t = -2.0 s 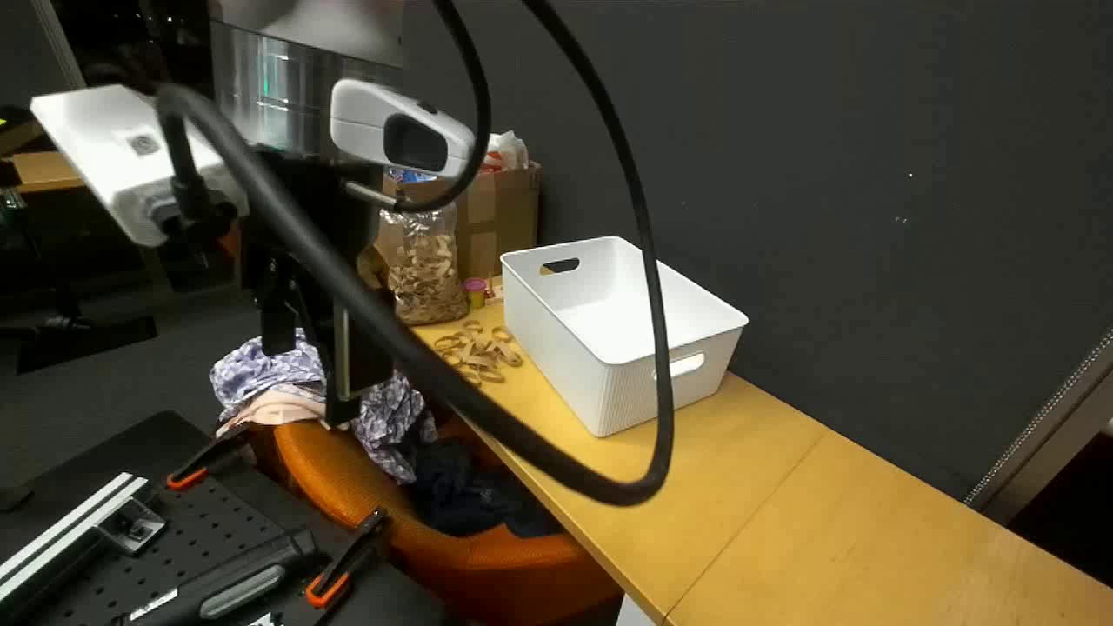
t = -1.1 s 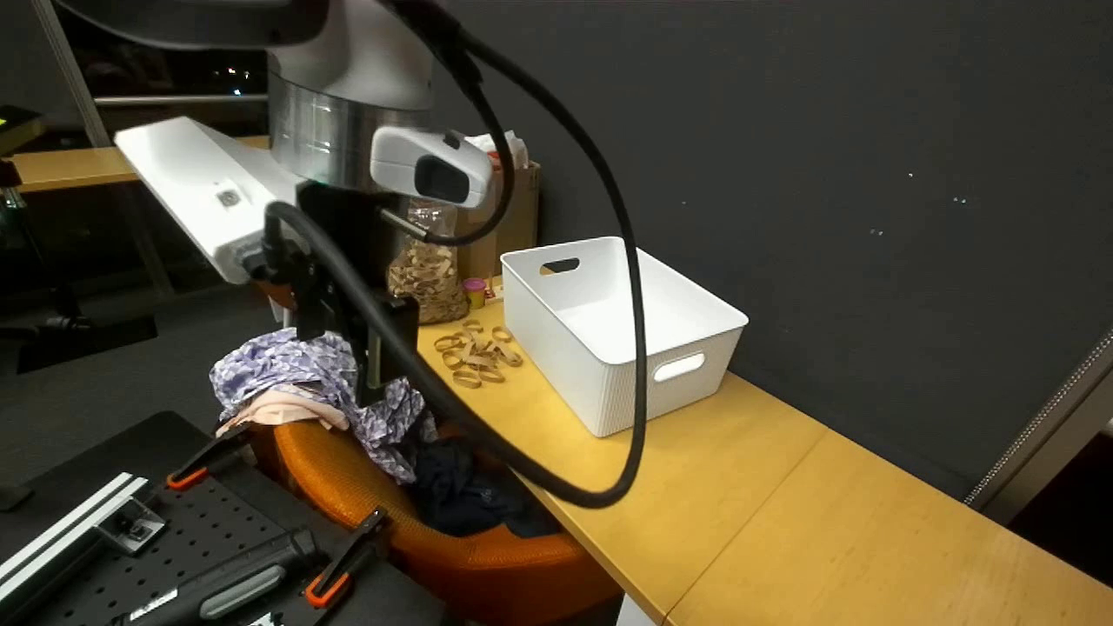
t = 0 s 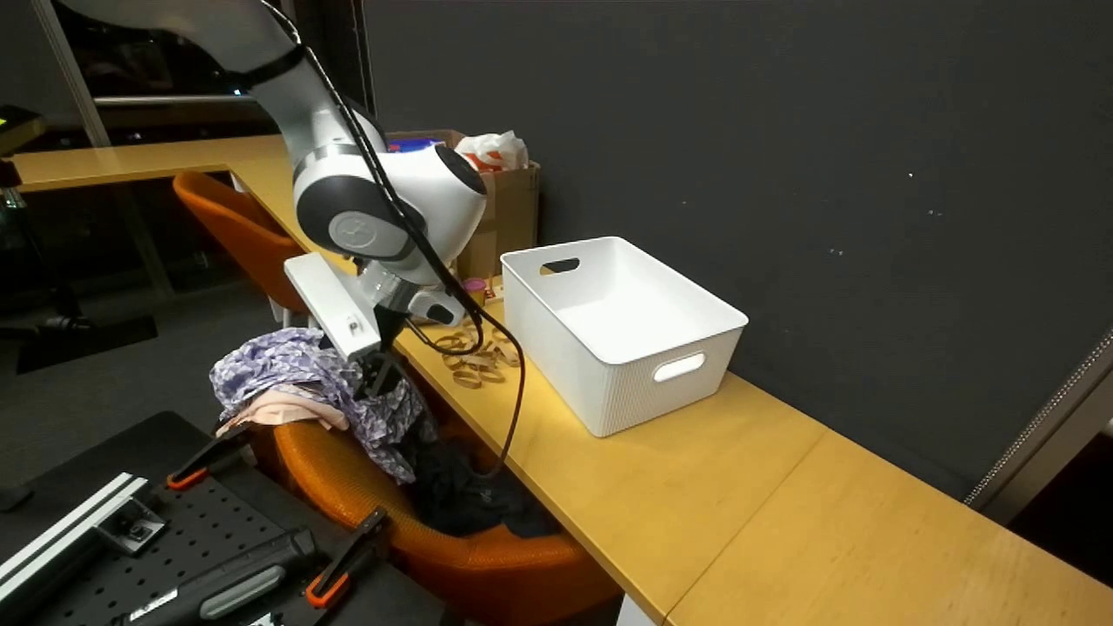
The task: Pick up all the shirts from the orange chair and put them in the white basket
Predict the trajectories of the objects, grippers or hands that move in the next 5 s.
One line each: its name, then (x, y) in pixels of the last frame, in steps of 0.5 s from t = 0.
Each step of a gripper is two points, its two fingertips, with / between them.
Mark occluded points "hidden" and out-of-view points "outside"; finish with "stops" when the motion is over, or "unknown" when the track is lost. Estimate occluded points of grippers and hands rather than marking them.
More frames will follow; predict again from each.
purple floral shirt: (330, 393) (330, 393) (330, 395) (334, 395) (335, 391) (337, 375) (341, 350) (345, 325) (329, 259) (371, 161) (454, 162)
peach shirt: (278, 410) (278, 410) (276, 410) (278, 409) (278, 405) (274, 385) (266, 354) (259, 323) (261, 249) (342, 164) (432, 170)
gripper: (358, 398)/(325, 351) (339, 413)/(309, 371) (330, 416)/(305, 380) (325, 403)/(316, 390) (324, 391)/(321, 387) (337, 347)/(334, 343) (352, 278)/(349, 275) (303, 223)/(299, 220) (269, 142)/(264, 139) outside outside

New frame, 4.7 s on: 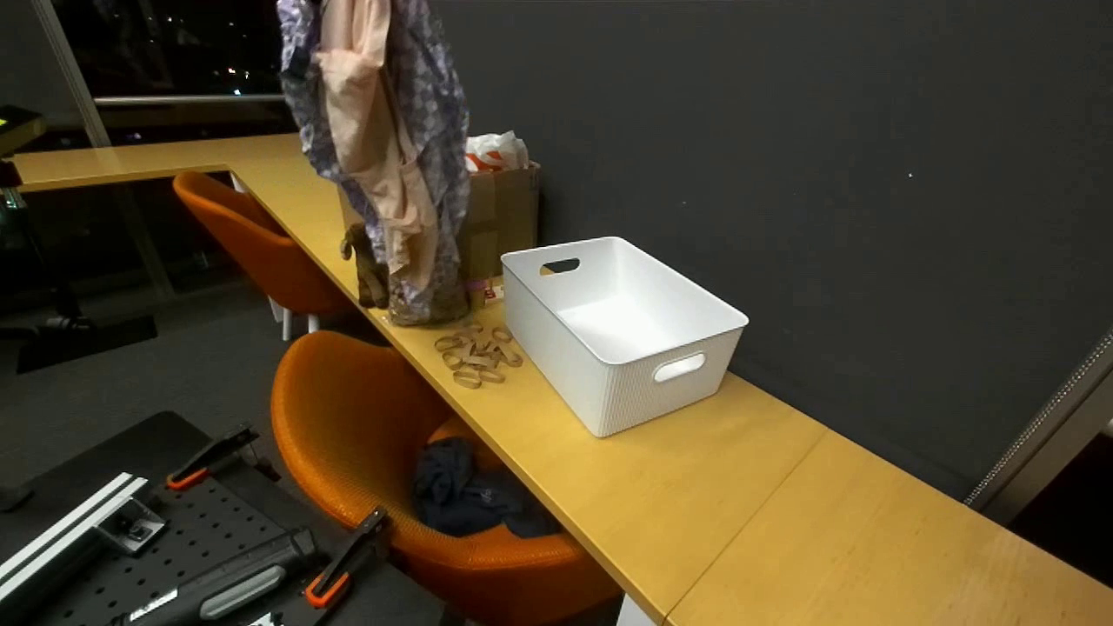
purple floral shirt: (393, 125) (484, 180) (576, 234) (640, 288) (611, 327) stops
peach shirt: (377, 136) (459, 187) (541, 237) (604, 288) (593, 325) (598, 333) stops
gripper: outside outside (694, 62)/(688, 62) (592, 198)/(588, 196) (598, 293)/(593, 291) (596, 293)/(569, 281) (583, 246)/(533, 225) (455, 275)/(409, 246) (387, 330)/(344, 295) (363, 378)/(327, 336) (376, 436)/(344, 395)

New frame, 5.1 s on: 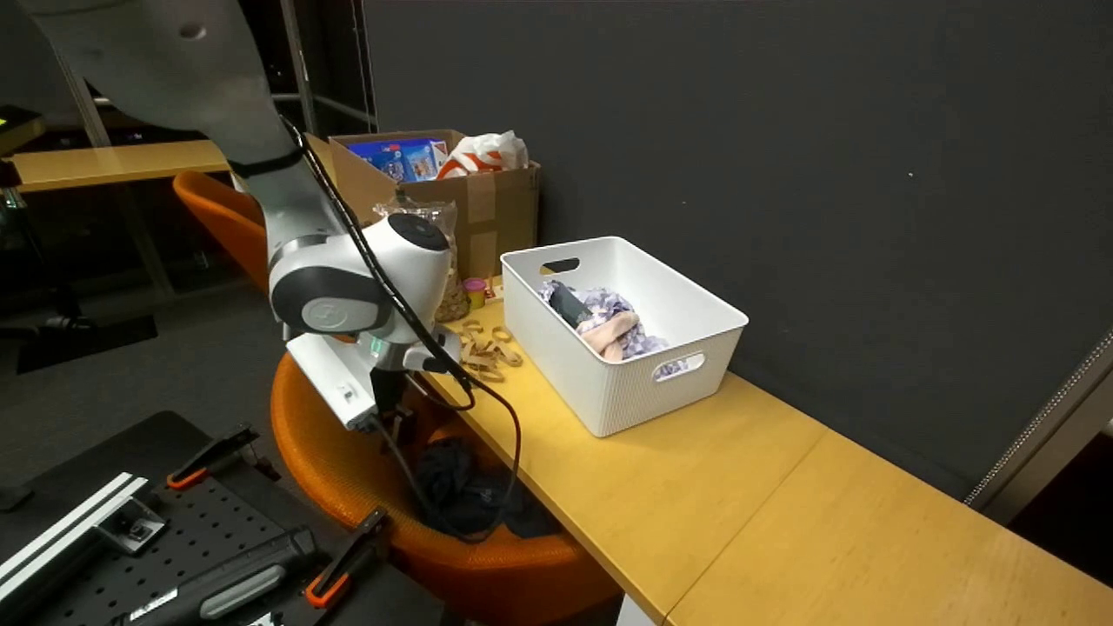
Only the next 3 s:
gripper: (384, 449)/(352, 409) (425, 470)/(388, 438) (446, 487)/(408, 459) (460, 495)/(422, 471) (460, 494)/(420, 471) (464, 476)/(426, 453) (416, 456)/(378, 431)

